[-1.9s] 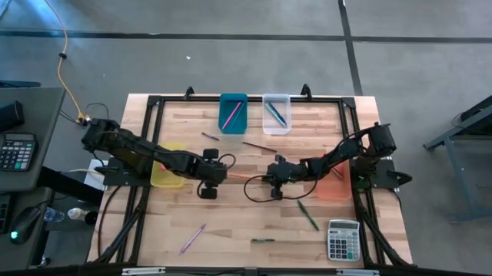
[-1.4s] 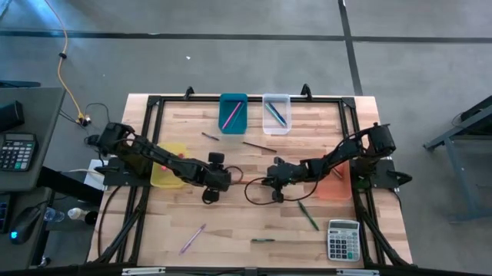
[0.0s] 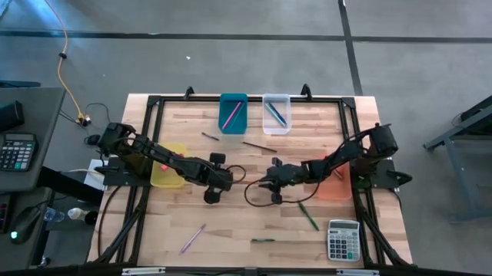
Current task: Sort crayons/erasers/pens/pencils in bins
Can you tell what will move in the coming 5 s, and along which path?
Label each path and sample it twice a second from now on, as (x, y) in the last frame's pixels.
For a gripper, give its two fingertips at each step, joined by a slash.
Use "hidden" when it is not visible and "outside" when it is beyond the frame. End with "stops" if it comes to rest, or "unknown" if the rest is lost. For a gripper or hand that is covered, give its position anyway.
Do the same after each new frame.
orange pencil: (243, 183) (218, 156) (222, 126) (231, 102) (234, 102) (234, 103) (234, 105) (234, 109) (234, 115) stops
robot's left gripper: (224, 177)/(224, 177) (212, 161)/(213, 162) (219, 128)/(219, 128) (221, 118)/(222, 119) (224, 117)/(224, 118) (224, 119)/(224, 119) (225, 121)/(226, 121) (224, 119)/(227, 120) (237, 114)/(238, 115) (243, 140)/(243, 140) (235, 152)/(235, 152)
robot's right gripper: (259, 185)/(259, 182) (270, 182)/(270, 175) (276, 183)/(276, 182) (274, 182)/(274, 182) (268, 175)/(268, 175) (267, 174)/(267, 174) (267, 174)/(267, 174) (267, 174)/(267, 174) (268, 172)/(268, 172) (278, 166)/(278, 166) (280, 170)/(280, 170)

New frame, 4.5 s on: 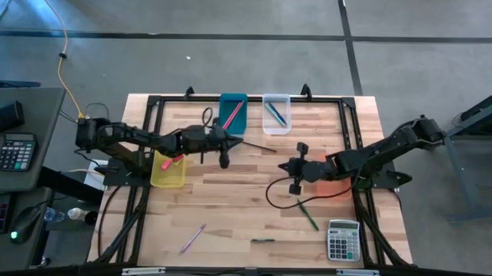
robot's left gripper: (243, 140)/(243, 140) (235, 152)/(235, 152) (235, 160)/(235, 160) (235, 164)/(235, 164) stops
robot's right gripper: (278, 166)/(278, 166) (280, 170)/(280, 170) (273, 206)/(274, 201) (272, 233)/(272, 225) (273, 243)/(272, 236) (271, 243)/(271, 236) (271, 239)/(271, 235) (275, 231)/(274, 230) (282, 217)/(282, 216) (318, 187)/(318, 186) (336, 180)/(336, 180)

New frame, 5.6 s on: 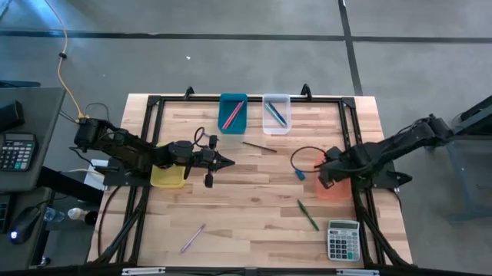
robot's left gripper: (235, 163)/(235, 163) (235, 163)/(235, 163) (235, 161)/(235, 161) (235, 160)/(235, 160) (234, 172)/(234, 172) (229, 199)/(229, 199) (214, 212)/(214, 212) (199, 229)/(199, 232) (192, 230)/(194, 237) stops
robot's right gripper: (334, 174)/(335, 173) (333, 169)/(334, 167) (333, 167)/(337, 164) (316, 158)/(316, 158) (286, 167)/(286, 167) (286, 169)/(286, 169) (285, 175)/(285, 175) stops

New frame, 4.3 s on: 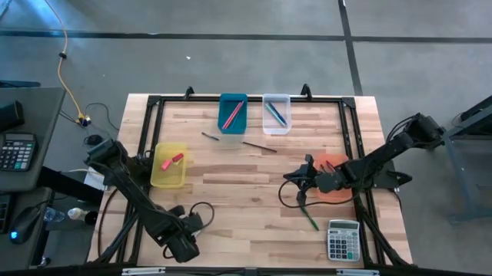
light purple pen: (193, 238) hidden hidden hidden hidden (249, 196) (257, 182) (259, 180) (261, 179) (262, 178) (262, 169)
robot's left gripper: (191, 232)/(193, 239) (193, 231)/(196, 238) (192, 233)/(192, 235) (198, 226)/(198, 227) (223, 216)/(223, 216) (255, 193)/(255, 194) (259, 180)/(259, 181) (261, 179)/(261, 180) (263, 176)/(263, 177) stops
robot's right gripper: (283, 176)/(283, 176) (283, 176)/(283, 176) (283, 177)/(283, 177) (282, 178)/(282, 178) (281, 179)/(281, 179) (273, 179)/(273, 179) (266, 183)/(266, 173) (261, 178)/(262, 167) (261, 176)/(261, 170) (261, 172)/(261, 171) (260, 167)/(260, 166)

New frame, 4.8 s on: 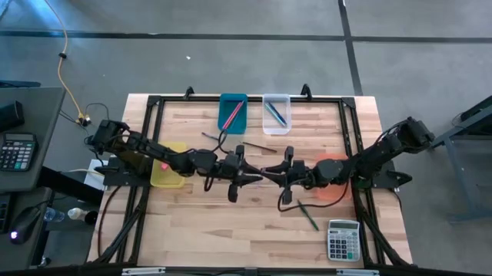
light purple pen: (263, 177) (262, 156) (261, 136) (268, 111) (271, 114) (271, 117) stops
robot's left gripper: (263, 175)/(263, 179) (257, 165)/(256, 174) (232, 155)/(232, 163) (227, 154)/(227, 161) stops
robot's right gripper: (261, 171)/(261, 170) (256, 161)/(256, 159) (257, 132)/(258, 131) (276, 101)/(277, 101) (272, 99)/(273, 99) (270, 100)/(273, 98) (269, 103)/(270, 101) (274, 130)/(274, 130) (274, 149)/(275, 145) (272, 152)/(273, 146) (272, 151)/(272, 150)

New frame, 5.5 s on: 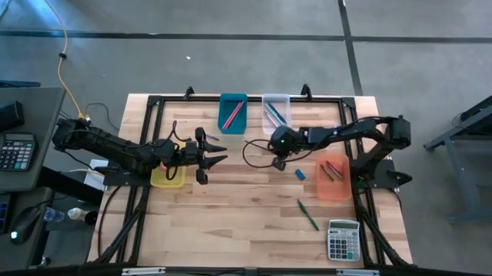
dark pencil: (261, 146) (259, 143) (245, 117) (234, 115) (232, 117) stops
robot's left gripper: (227, 150)/(227, 155) (227, 151)/(227, 157) (226, 151)/(226, 157) (226, 152)/(227, 157) (226, 152)/(227, 157) (226, 152)/(227, 157) (226, 152)/(227, 158) (227, 153)/(227, 158) (227, 155)/(227, 160) (227, 157)/(227, 158) (216, 151)/(216, 151)
robot's right gripper: (272, 153)/(272, 152) (264, 147)/(264, 147) (245, 119)/(246, 119) (240, 118)/(241, 117) (241, 120)/(241, 120) (239, 121)/(243, 119) (239, 118)/(240, 116) (237, 119)/(237, 119) (258, 127)/(258, 127) (276, 141)/(276, 141) (277, 146)/(277, 146)

